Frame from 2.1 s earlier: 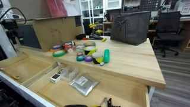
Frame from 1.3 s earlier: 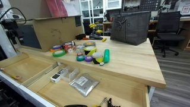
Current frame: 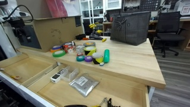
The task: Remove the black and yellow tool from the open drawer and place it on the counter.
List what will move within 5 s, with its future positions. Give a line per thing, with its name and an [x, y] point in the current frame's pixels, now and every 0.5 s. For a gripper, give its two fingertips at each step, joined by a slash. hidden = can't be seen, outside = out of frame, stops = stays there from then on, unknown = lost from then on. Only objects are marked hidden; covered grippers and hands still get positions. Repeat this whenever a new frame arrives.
gripper: [30, 42]/[23, 42] [37, 49]/[30, 48] [41, 60]/[35, 57] [45, 70]/[41, 65] [54, 71]/[51, 64] [58, 67]/[55, 61] [58, 69]/[56, 63] [67, 80]/[66, 72] [79, 92]/[78, 82] [87, 103]/[84, 91] outside/[88, 99]

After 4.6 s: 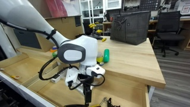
black and yellow hand tool: [83, 106] [84, 106] [85, 106] [84, 106] [84, 104] [82, 93] [86, 79] [90, 65] [94, 52] [87, 47] [73, 50]
gripper: [88, 105]/[85, 93] outside/[88, 100] outside/[91, 104] [94, 105]/[93, 103] [94, 103]/[93, 101] [94, 90]/[93, 88] [88, 80]/[88, 78] [96, 64]/[96, 62] [102, 52]/[102, 50] [95, 47]/[95, 46] [80, 51]/[80, 50]

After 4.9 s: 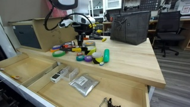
black and yellow hand tool: [74, 50] [67, 52] [60, 54] [65, 51] [68, 53] [67, 54] [67, 56] [67, 59] [68, 57] [69, 55] [68, 54]
gripper: [82, 50]/[82, 49] [68, 55]/[68, 54] [64, 57]/[65, 56] [69, 53]/[71, 52] [72, 55]/[73, 54] [70, 56]/[72, 55] [71, 58]/[72, 57] [71, 62]/[72, 61] [72, 59]/[73, 58] [74, 56]/[75, 55] [73, 57]/[74, 55]

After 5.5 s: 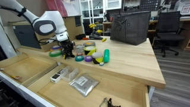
gripper: [71, 56]/[72, 55] [70, 56]/[71, 55] [72, 59]/[76, 54] [73, 60]/[78, 53] [65, 60]/[71, 53] [51, 67]/[56, 61] [49, 73]/[51, 71] [61, 64]/[61, 64] [67, 60]/[67, 60] [70, 61]/[70, 61] [72, 55]/[72, 55]

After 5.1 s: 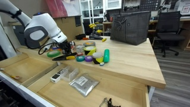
gripper: [72, 55]/[72, 55] [70, 52]/[71, 47] [56, 65]/[57, 59] [55, 71]/[55, 69] [60, 61]/[60, 61] [63, 56]/[63, 56] [53, 63]/[53, 63] [40, 61]/[40, 61] [30, 51]/[30, 51] [26, 42]/[26, 42] [14, 30]/[14, 30]

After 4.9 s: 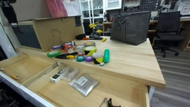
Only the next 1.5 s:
gripper: [19, 32]/[19, 32] [3, 28]/[3, 28] outside outside

